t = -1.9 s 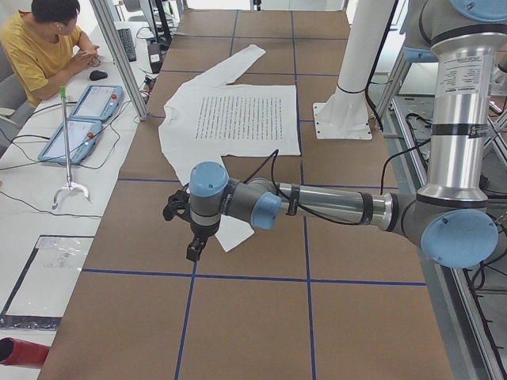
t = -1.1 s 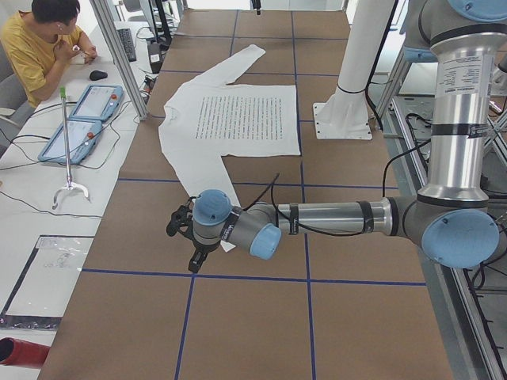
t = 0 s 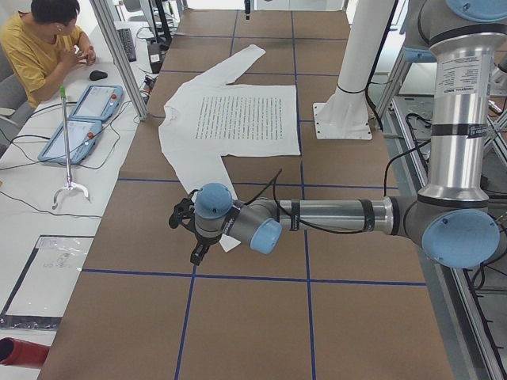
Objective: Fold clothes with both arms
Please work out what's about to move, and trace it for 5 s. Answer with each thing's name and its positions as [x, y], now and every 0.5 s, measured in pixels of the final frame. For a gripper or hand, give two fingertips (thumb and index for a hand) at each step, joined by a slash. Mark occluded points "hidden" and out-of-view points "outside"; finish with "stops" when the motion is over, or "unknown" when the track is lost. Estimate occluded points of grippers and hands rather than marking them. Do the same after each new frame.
hand on the left: [76, 49]/[85, 54] [67, 43]/[72, 45] [62, 40]/[66, 41] [66, 45]/[71, 48] [70, 50]/[76, 55] [72, 51]/[80, 57] [71, 45]/[79, 51] [75, 50]/[82, 55] [74, 49]/[81, 55] [72, 48]/[79, 54] [78, 50]/[85, 55]
robot's left gripper: [200, 257]/[214, 233] [202, 255]/[216, 231] [203, 249]/[217, 225] [201, 245]/[215, 221] [200, 242]/[213, 218] [199, 241]/[214, 218] [200, 235]/[215, 212] [201, 225]/[215, 202] [202, 222]/[216, 198] stops
robot's right gripper: [247, 23]/[245, 17] [237, 40]/[239, 35] [242, 45]/[245, 40] [246, 47]/[250, 42] [249, 48]/[252, 44] [253, 48]/[254, 47] [241, 47]/[242, 47] [212, 63]/[212, 63] [200, 96]/[200, 96] [207, 117]/[207, 117] [206, 119]/[207, 119]

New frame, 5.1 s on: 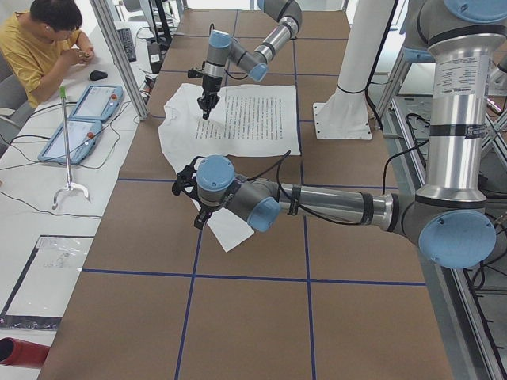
white long-sleeved shirt: [222, 135] [222, 135] [222, 135] [222, 135] [222, 135] [222, 135] [221, 134] [221, 133] [222, 131] [224, 125] [227, 121]
robot's left gripper: [203, 221]/[217, 198] [213, 224]/[222, 201] [222, 240]/[228, 218] [225, 249]/[230, 229] [225, 254]/[230, 235] [229, 252]/[233, 236] [231, 246]/[232, 241] [228, 227]/[228, 226] [222, 174]/[222, 173] [232, 108]/[232, 107] [243, 79]/[243, 78]
robot's right gripper: [205, 119]/[206, 119] [198, 120]/[206, 118] [192, 110]/[206, 108] [196, 105]/[209, 103] [196, 105]/[209, 103] [197, 104]/[210, 102] [202, 90]/[213, 88] [207, 59]/[216, 57] [217, 38]/[223, 35] [222, 31]/[226, 26] [227, 30]/[230, 25]

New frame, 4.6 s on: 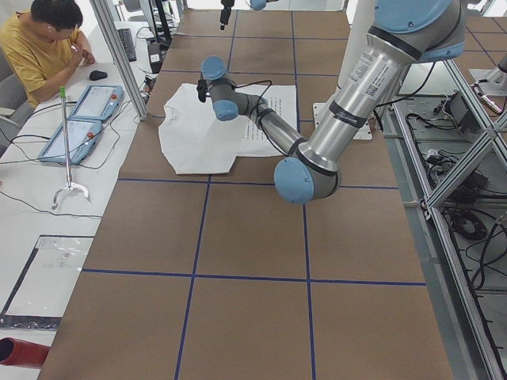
hand on the left: [76, 47]/[82, 52] [82, 51]/[88, 54] [86, 53]/[92, 55] [87, 55]/[94, 55] [85, 54]/[92, 56] [83, 53]/[90, 56] [81, 52]/[87, 56] [83, 56]/[91, 61] [86, 59]/[95, 65] stops
robot's left gripper: [235, 101]/[235, 101] [244, 77]/[244, 76] [244, 75]/[244, 75] [242, 76]/[242, 67] [240, 78]/[239, 63] [233, 90]/[233, 74] stops
robot's right gripper: [223, 30]/[226, 26] [227, 30]/[231, 25] [231, 30]/[234, 26] [232, 33]/[236, 28] [246, 54]/[253, 50] [267, 73]/[275, 69] [279, 84]/[286, 80] [284, 87]/[291, 83] [288, 88]/[294, 84] [293, 89]/[296, 86] [296, 87]/[296, 87]

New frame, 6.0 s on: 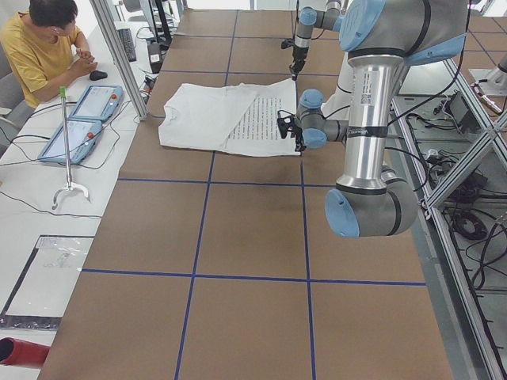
white long-sleeved shirt: [231, 119] [231, 119] [231, 119] [231, 119] [231, 119] [233, 118] [238, 117] [243, 115] [239, 115] [234, 116] [228, 116]
robot's left gripper: [295, 150]/[291, 137] [304, 156]/[300, 145] [304, 157]/[301, 148] [303, 158]/[300, 151] [300, 153]/[300, 153] [301, 143]/[301, 142] [317, 126]/[317, 126] [320, 107]/[320, 107] [276, 106]/[276, 105] [227, 115]/[227, 115] [203, 126]/[203, 126]
robot's right gripper: [294, 80]/[294, 80] [293, 80]/[293, 80] [293, 80]/[293, 80] [293, 80]/[293, 80] [292, 79]/[293, 79] [293, 78]/[293, 78] [303, 72]/[304, 72] [302, 61]/[302, 61] [271, 59]/[271, 59] [239, 57]/[240, 57] [222, 66]/[223, 66]

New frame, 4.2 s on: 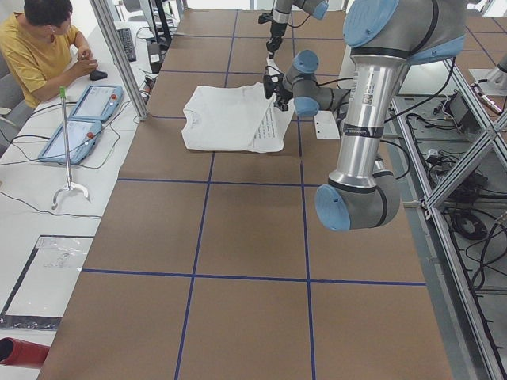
white long-sleeved shirt: [238, 116] [232, 116] [226, 116] [222, 116] stops
robot's left gripper: [259, 109]/[259, 109] [216, 118]/[216, 118] [200, 129]/[200, 129] [193, 136]/[193, 136] [190, 138]/[190, 138] [189, 141]/[189, 141] [190, 144]/[190, 144] [190, 150]/[191, 141] stops
robot's right gripper: [260, 59]/[260, 59] [233, 59]/[233, 59] [218, 69]/[219, 69] [208, 75]/[209, 75] [203, 75]/[203, 75] [201, 78]/[201, 78] [199, 81]/[201, 79] [204, 79]/[212, 74] [231, 76]/[240, 73] [240, 83]/[251, 80] [243, 86]/[252, 83]

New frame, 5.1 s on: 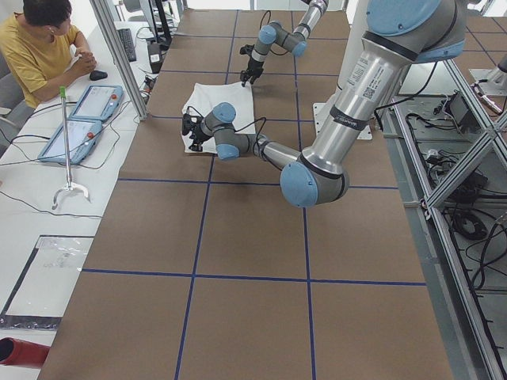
white long-sleeved shirt: [219, 118] [222, 117] [231, 113] [253, 106] [275, 99] [278, 98] [278, 98] [278, 98] [266, 102] [251, 108] [241, 112]
robot's left gripper: [191, 149]/[191, 139] [190, 146]/[191, 137] [191, 140]/[192, 131] [206, 121]/[207, 111] [230, 123]/[228, 106] [263, 128]/[256, 114] [283, 133]/[275, 122] [279, 135]/[274, 128] [262, 132]/[262, 132] [218, 121]/[218, 121] [187, 123]/[187, 118]
robot's right gripper: [243, 86]/[251, 84] [246, 85]/[247, 84] [266, 77]/[267, 77] [308, 71]/[308, 71] [315, 70]/[319, 66] [273, 60]/[284, 57] [258, 55]/[268, 54] stops

